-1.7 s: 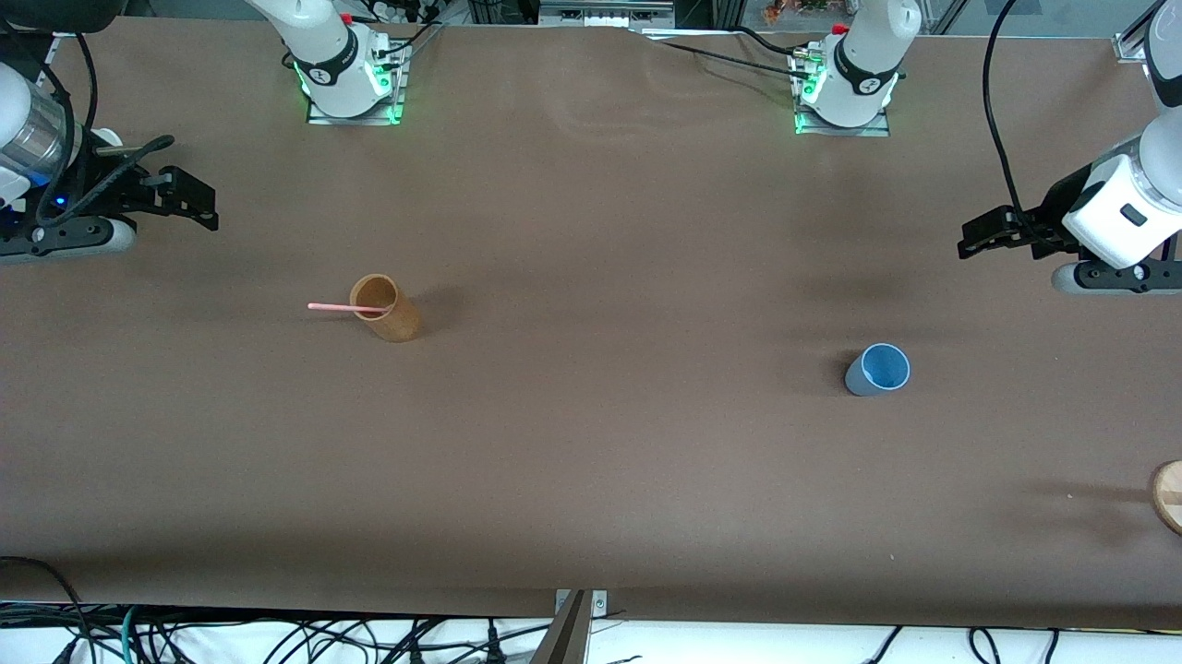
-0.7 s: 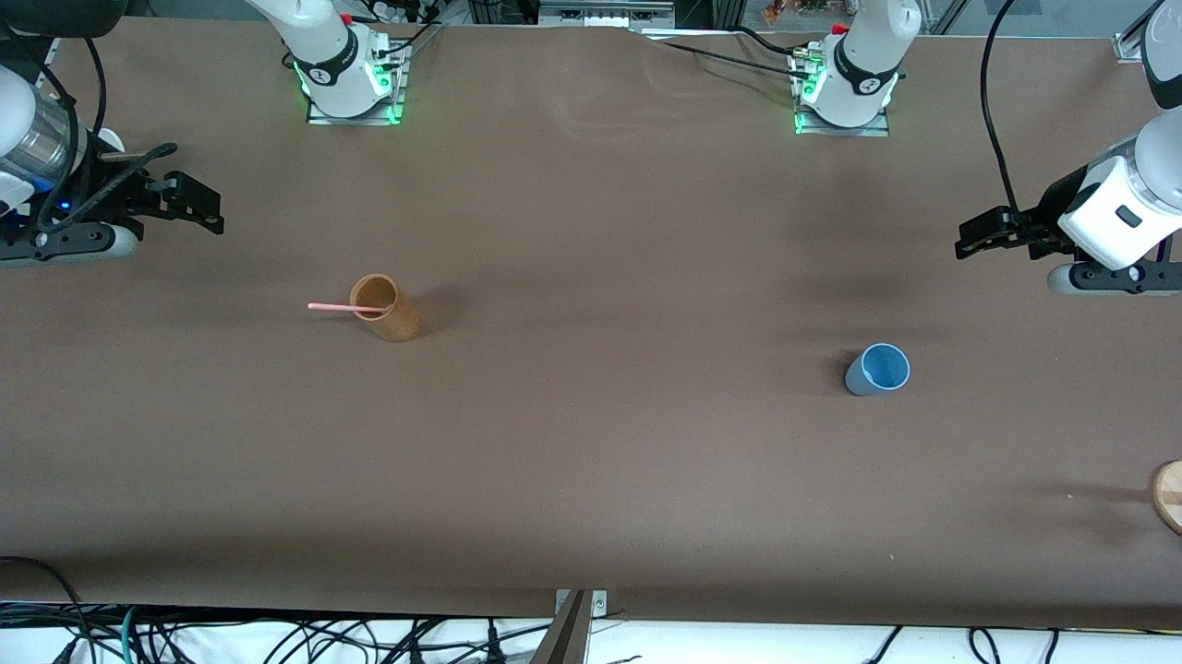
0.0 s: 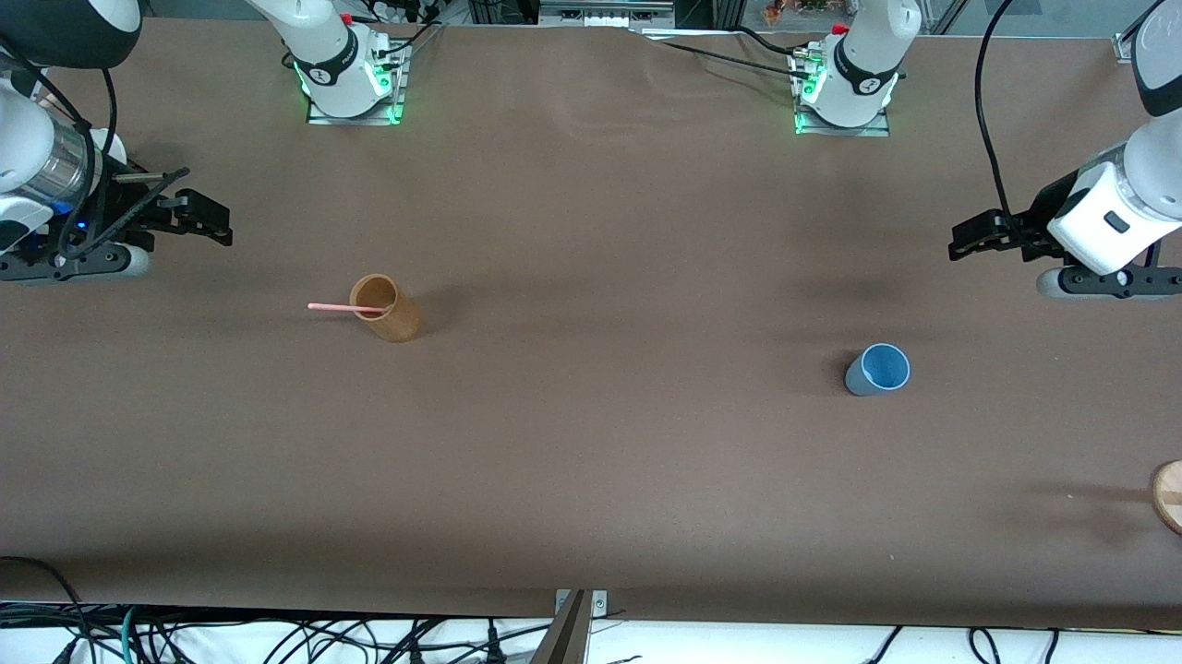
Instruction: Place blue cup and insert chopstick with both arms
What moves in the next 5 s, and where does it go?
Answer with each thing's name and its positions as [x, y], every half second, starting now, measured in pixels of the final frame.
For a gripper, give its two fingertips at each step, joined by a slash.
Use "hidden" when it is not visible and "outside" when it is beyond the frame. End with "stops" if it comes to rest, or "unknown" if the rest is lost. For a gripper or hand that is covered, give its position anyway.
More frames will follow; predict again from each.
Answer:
pink chopstick: [351, 308] [351, 308] [351, 308] [351, 308] [351, 308] [351, 310] [348, 310] [342, 310] [323, 298] [312, 291] [305, 288]
robot's left gripper: [952, 254]/[1020, 255] [891, 297]/[953, 301] [849, 355]/[904, 360] [838, 365]/[892, 371] [829, 365]/[880, 371] [837, 366]/[865, 369] [853, 369]/[856, 369] [789, 365]/[792, 366] [662, 328]/[665, 328] [619, 322]/[622, 321] [619, 327]/[629, 326]
robot's right gripper: [155, 244]/[227, 239] [190, 261]/[257, 256] [253, 302]/[312, 297] [297, 310]/[352, 306] [310, 314]/[357, 311] [327, 318]/[344, 317] [332, 319]/[339, 318] [325, 321]/[331, 320] [306, 310]/[313, 310] [285, 299]/[291, 298] [284, 301]/[291, 300]

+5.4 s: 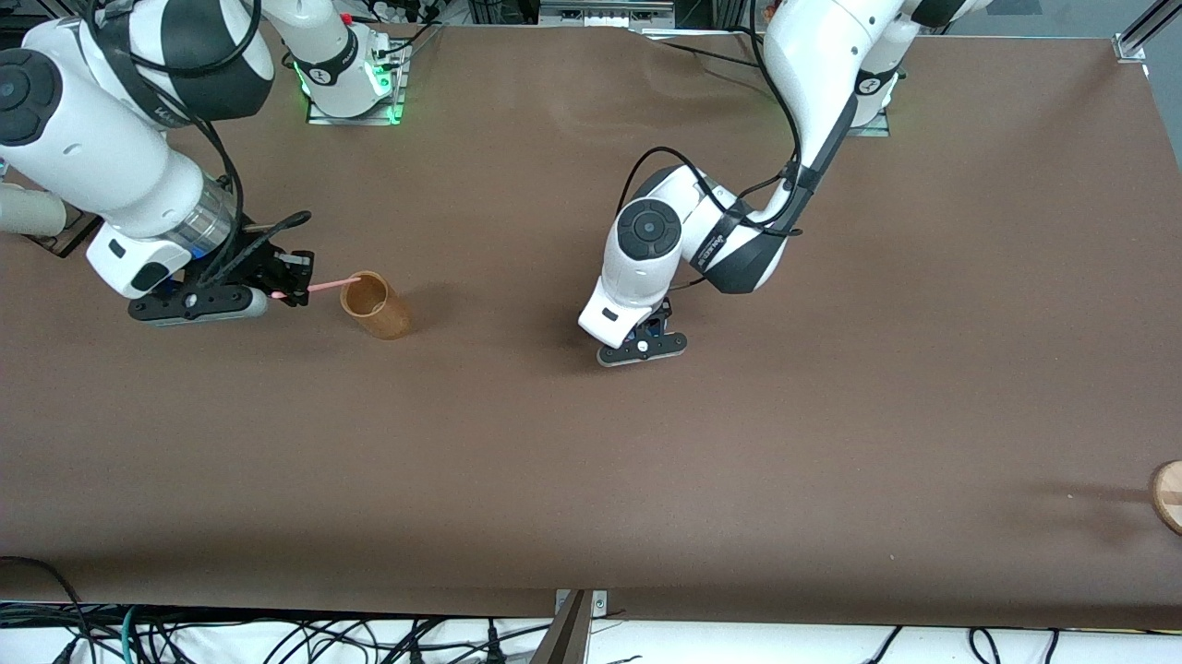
pink chopstick: [316, 288] [395, 279] [513, 274] [581, 286] [604, 301] [621, 317] [658, 334] stops
robot's left gripper: [605, 334]/[631, 329] [643, 330]/[701, 317] [832, 311]/[900, 310] [974, 284]/[1048, 289] [975, 273]/[1048, 279] [969, 272]/[1041, 278] stops
robot's right gripper: [295, 300]/[302, 300] [370, 291]/[377, 290] [496, 283]/[503, 284] [570, 292]/[577, 293] [594, 306]/[600, 308] [589, 319]/[597, 321] [583, 313]/[615, 324] [535, 304]/[594, 321] [378, 315]/[446, 317] [206, 256]/[281, 248] [168, 223]/[242, 216]

